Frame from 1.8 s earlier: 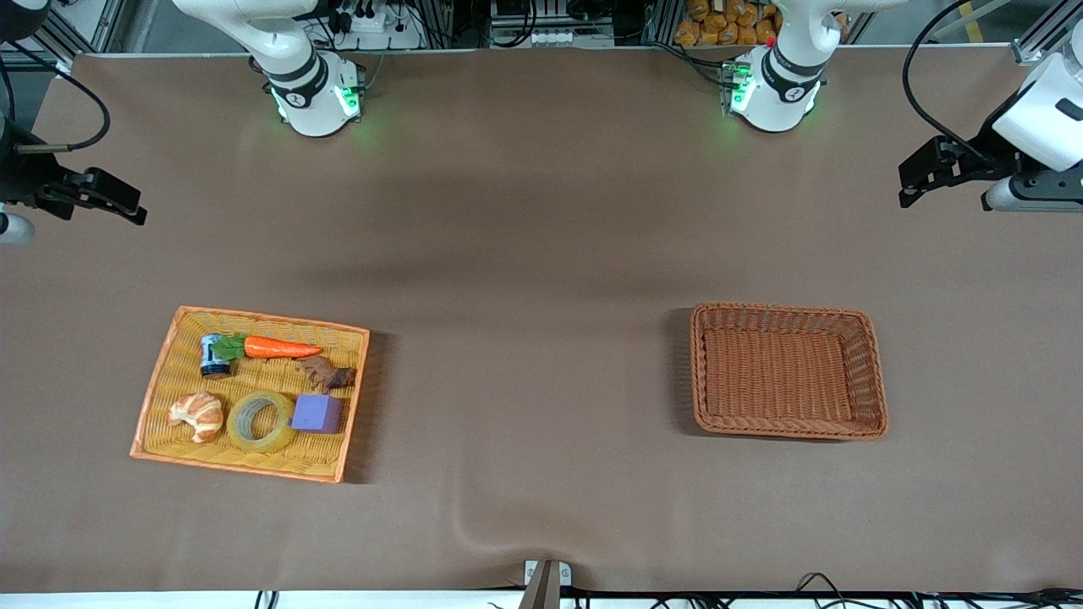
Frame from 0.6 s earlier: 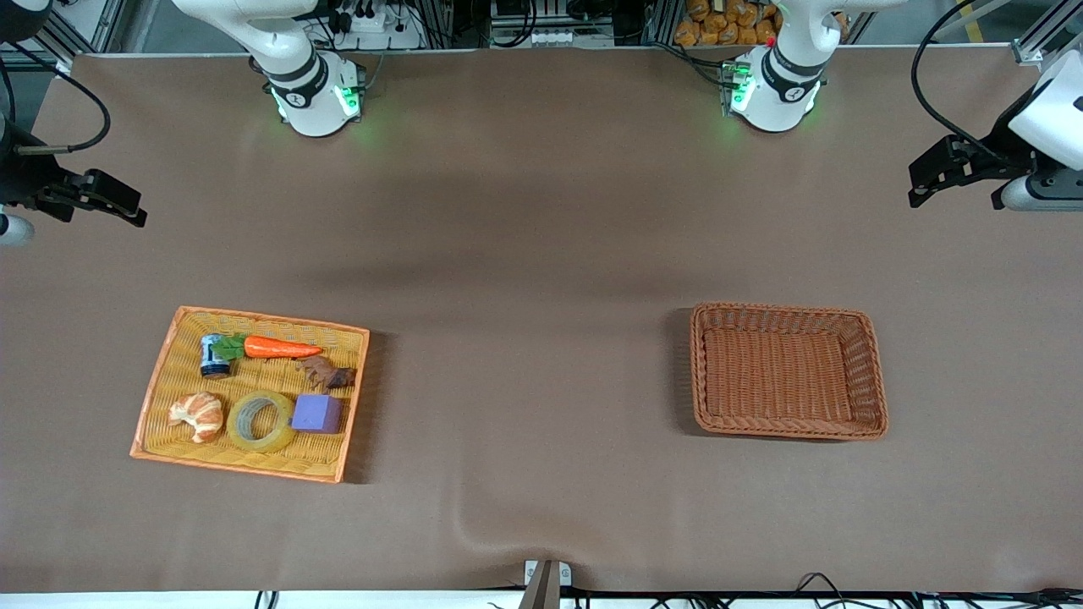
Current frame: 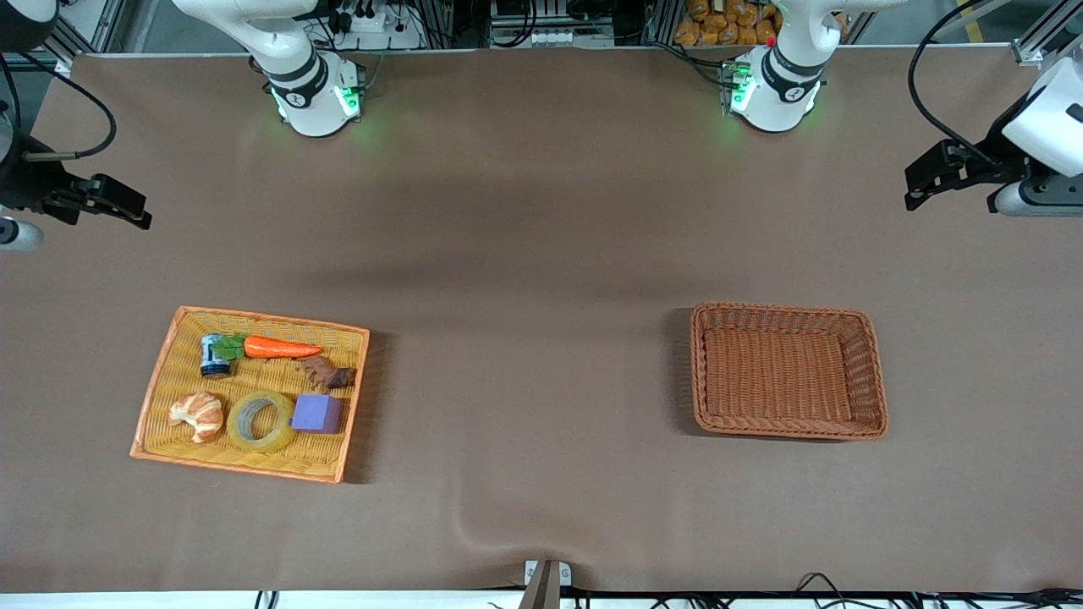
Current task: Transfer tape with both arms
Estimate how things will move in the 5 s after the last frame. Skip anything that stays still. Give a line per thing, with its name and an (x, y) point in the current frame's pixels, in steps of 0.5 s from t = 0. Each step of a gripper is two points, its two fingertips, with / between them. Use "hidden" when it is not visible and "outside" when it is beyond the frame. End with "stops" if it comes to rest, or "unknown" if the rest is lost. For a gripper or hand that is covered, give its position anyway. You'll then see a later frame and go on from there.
yellow tape roll: (261, 421) (261, 421) (261, 421) (261, 421) (261, 421) (261, 421) (262, 419) (264, 415) (247, 395) (263, 371) (360, 347)
robot's left gripper: (911, 205)/(986, 207) (908, 210)/(983, 211) (909, 210)/(985, 211) (909, 211)/(984, 212) (909, 211)/(985, 213) (910, 211)/(985, 213) (913, 217)/(988, 218) (884, 249)/(954, 251) (813, 285)/(880, 288) (788, 300)/(853, 301) (775, 309)/(839, 309)
robot's right gripper: (82, 219)/(148, 223) (123, 278)/(183, 282) (188, 352)/(239, 355) (214, 379)/(259, 385) (223, 386)/(266, 392) (217, 405)/(260, 411) (218, 408)/(259, 412) (237, 411)/(248, 412) (218, 405)/(229, 405) (211, 376)/(223, 375) (329, 346)/(341, 346)

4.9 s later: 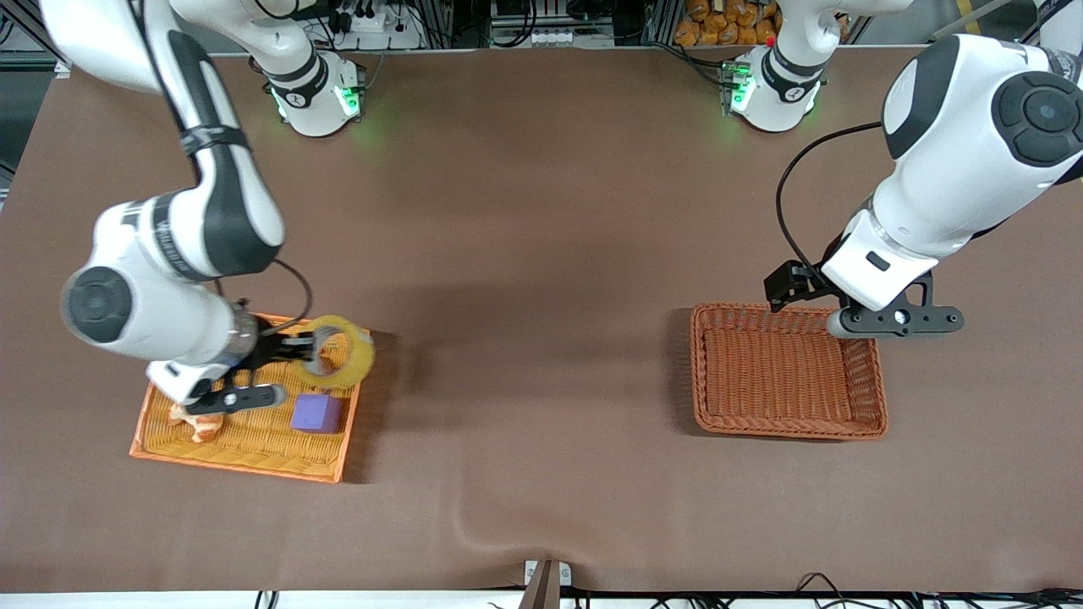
yellow tape roll: (335, 352) (424, 336) (513, 319) (567, 310) (567, 310) (567, 310) (567, 310) (567, 310) (565, 310) (591, 322) (689, 360)
robot's left gripper: (776, 307)/(840, 307) (775, 310)/(839, 310) (763, 314)/(827, 314) (746, 317)/(809, 319) (727, 315)/(789, 318) (658, 317)/(716, 318) (595, 314)/(646, 314) (564, 310)/(605, 309) (569, 312)/(599, 311) (581, 318)/(592, 318) (701, 357)/(713, 354)
robot's right gripper: (295, 357)/(307, 355) (439, 323)/(450, 325) (533, 299)/(542, 303) (527, 302)/(553, 314) (404, 321)/(451, 339) (274, 315)/(323, 324) (178, 301)/(234, 304) (131, 254)/(194, 253) (72, 241)/(141, 236) (65, 232)/(135, 229) (61, 233)/(129, 233)

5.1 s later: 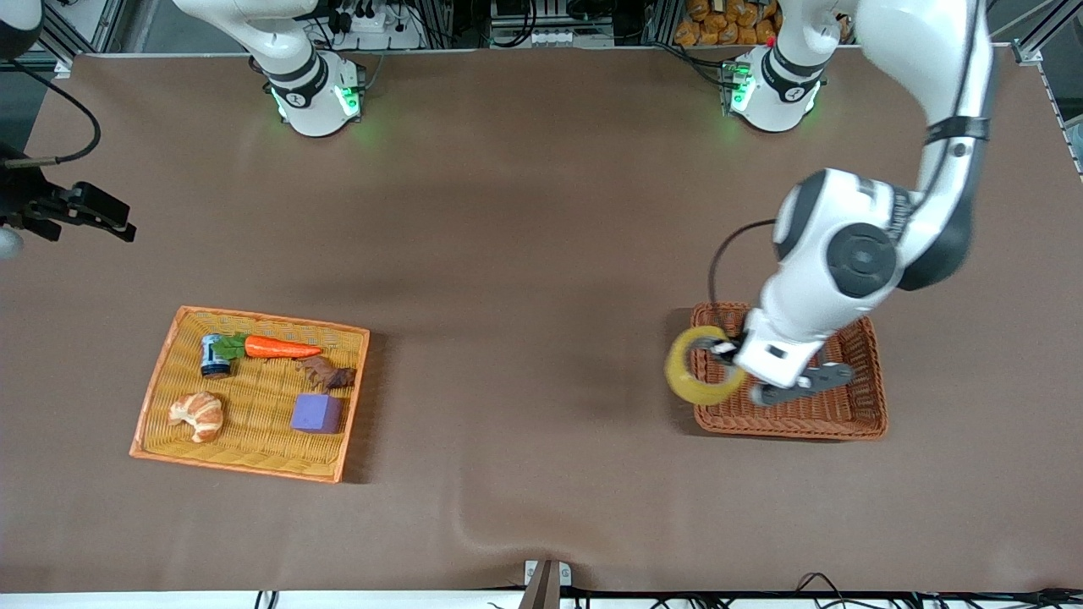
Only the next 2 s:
yellow tape roll: (704, 365) (779, 357) (783, 358) stops
robot's left gripper: (725, 360)/(738, 356) (799, 350)/(809, 344) (797, 358)/(820, 346) (884, 311)/(946, 291) (910, 267)/(979, 250)
robot's right gripper: (63, 235)/(131, 235) (57, 251)/(126, 251) (44, 254)/(115, 255) stops

